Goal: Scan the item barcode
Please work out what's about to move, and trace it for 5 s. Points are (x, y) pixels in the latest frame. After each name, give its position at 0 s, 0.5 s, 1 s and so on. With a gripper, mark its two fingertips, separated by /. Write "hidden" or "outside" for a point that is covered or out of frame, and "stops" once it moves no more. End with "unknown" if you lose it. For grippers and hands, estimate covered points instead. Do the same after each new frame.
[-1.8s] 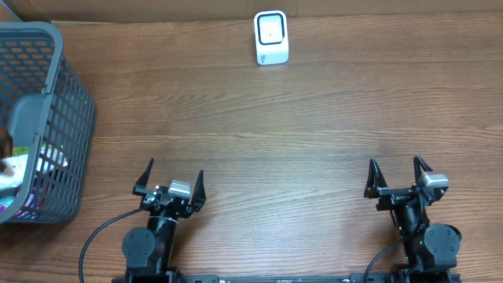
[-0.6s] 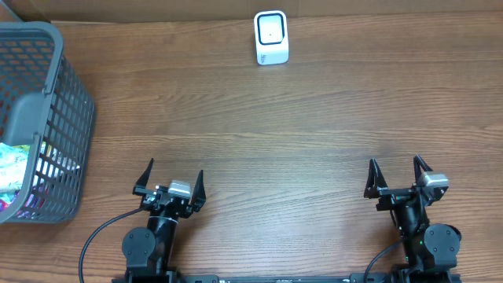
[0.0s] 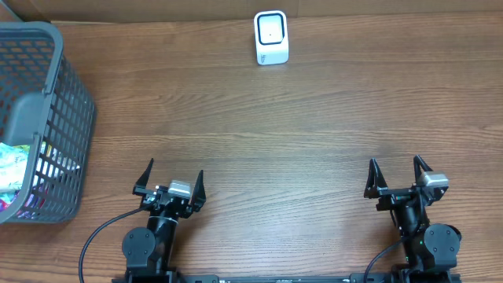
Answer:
robot's left gripper: (157, 161)/(198, 172) (157, 161)/(198, 172) (157, 161)/(198, 172) (157, 161)/(198, 172) (157, 161)/(198, 172) (157, 161)/(198, 172) (154, 161)/(195, 171) (152, 162)/(194, 170) (155, 161)/(197, 171) (155, 159)/(198, 170) (155, 144)/(197, 156)

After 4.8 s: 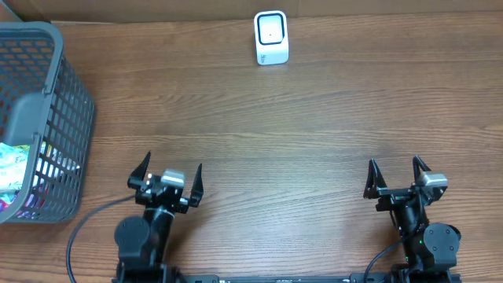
robot's left gripper: (155, 154)/(197, 165) (157, 122)/(199, 137) (148, 99)/(195, 119) (141, 94)/(190, 117) (163, 94)/(208, 121) (60, 74)/(116, 53) outside/(7, 105) (6, 174)/(16, 134) (11, 172)/(19, 136) (9, 162)/(18, 126) (2, 174)/(7, 136)
robot's right gripper: (372, 161)/(412, 158) (372, 161)/(413, 158) (373, 162)/(415, 157) (369, 133)/(411, 129) (359, 116)/(398, 114) (357, 118)/(395, 115) (354, 122)/(392, 121) (350, 123)/(386, 123) (350, 123)/(386, 124) stops

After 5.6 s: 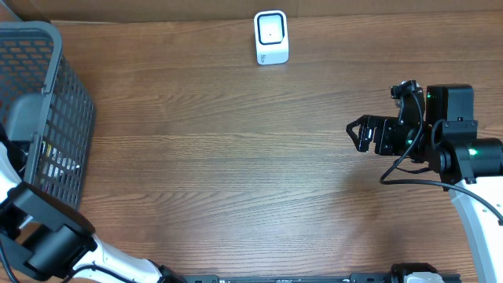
white tube with gold cap: (42, 166) (42, 168) (42, 167) (41, 168) (32, 123) (22, 66) (178, 74) (239, 130) (246, 131) stops
robot's left gripper: (33, 193)/(39, 162) (30, 187)/(35, 164) (28, 188)/(34, 163) (34, 173)/(34, 172) outside (10, 50)/(11, 50) (186, 83)/(186, 83) (242, 133)/(242, 133) (248, 135)/(248, 135) stops

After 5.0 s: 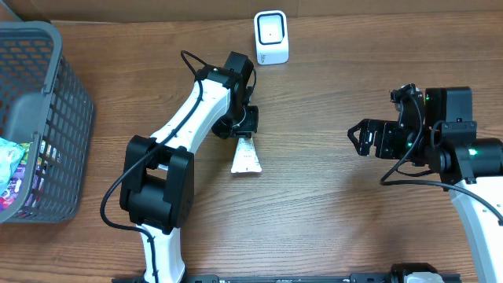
robot's left gripper: (247, 136)/(247, 136) (246, 136)/(247, 136) (246, 136)/(247, 136) (245, 141)/(246, 141) (245, 143)/(245, 143) (245, 143)/(245, 143) (240, 144)/(250, 143) (235, 125)/(254, 124) (177, 83)/(203, 76) (4, 80)/(39, 42) outside/(8, 90)

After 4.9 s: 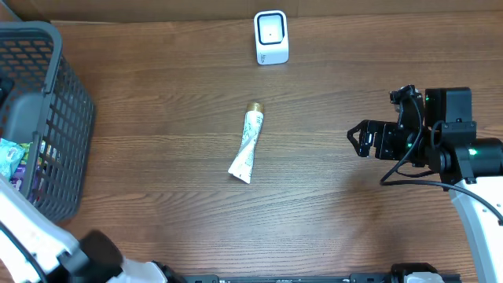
light teal packet: (4, 163) (4, 163) hidden hidden hidden hidden hidden hidden hidden hidden (38, 129)
robot's left gripper: outside/(2, 84) (6, 142)/(22, 113) (24, 156)/(41, 127) (42, 167)/(57, 139) (41, 164)/(56, 136) (54, 167)/(65, 145) (60, 155)/(61, 154) (45, 126)/(46, 125) (24, 88)/(25, 87) (144, 77)/(146, 77) (217, 136)/(218, 137)

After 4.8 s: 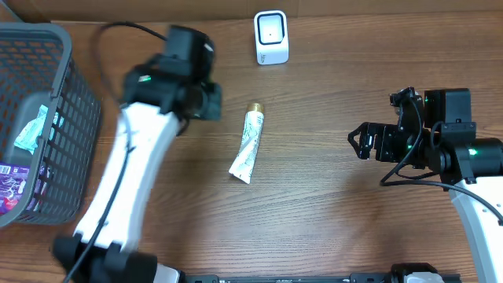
purple package: (16, 189) (16, 189) (16, 189) (16, 189) (16, 189) hidden hidden hidden (15, 188) (14, 188) (8, 160)
robot's left gripper: (208, 109)/(209, 109) (221, 152)/(231, 155) (207, 91)/(246, 101) (5, 77)/(51, 45) outside/(12, 65) (4, 110)/(36, 85) outside/(23, 127) (4, 194)/(28, 160) (9, 198)/(31, 168) (33, 182)/(33, 181) (14, 152)/(14, 152)

